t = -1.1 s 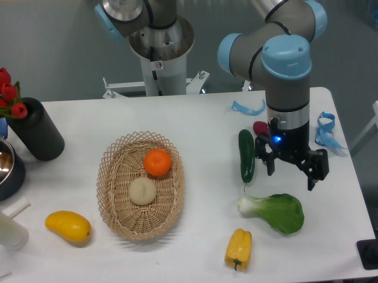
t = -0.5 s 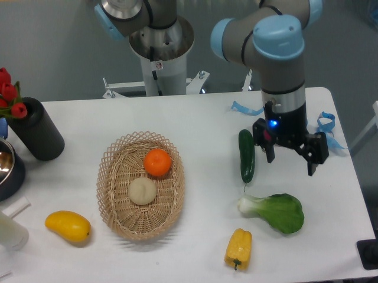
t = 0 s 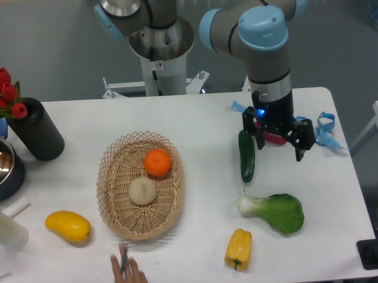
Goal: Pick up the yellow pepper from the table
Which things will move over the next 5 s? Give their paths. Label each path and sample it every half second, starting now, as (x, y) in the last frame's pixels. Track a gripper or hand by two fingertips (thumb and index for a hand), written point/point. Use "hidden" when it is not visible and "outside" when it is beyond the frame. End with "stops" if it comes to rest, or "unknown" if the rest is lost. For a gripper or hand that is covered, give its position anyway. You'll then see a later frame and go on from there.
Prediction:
yellow pepper: (239, 249) (239, 249) (239, 249) (239, 249) (239, 249) (239, 249) (239, 249) (239, 249) (242, 249) (252, 248) (247, 223)
wicker basket: (141, 186) (149, 189) stops
round beige bun: (142, 191) (152, 195) stops
human hand: (113, 256)/(122, 244) (155, 248)/(168, 236) outside outside outside outside outside outside outside outside outside
gripper: (299, 155)/(264, 145) (292, 165)/(257, 156) (292, 195)/(255, 192) (274, 217)/(239, 213) (267, 227)/(232, 222) (264, 237)/(230, 230) (263, 240)/(230, 232) (258, 240)/(235, 235) (254, 239)/(239, 236) (268, 241)/(253, 238) (264, 209)/(249, 205)

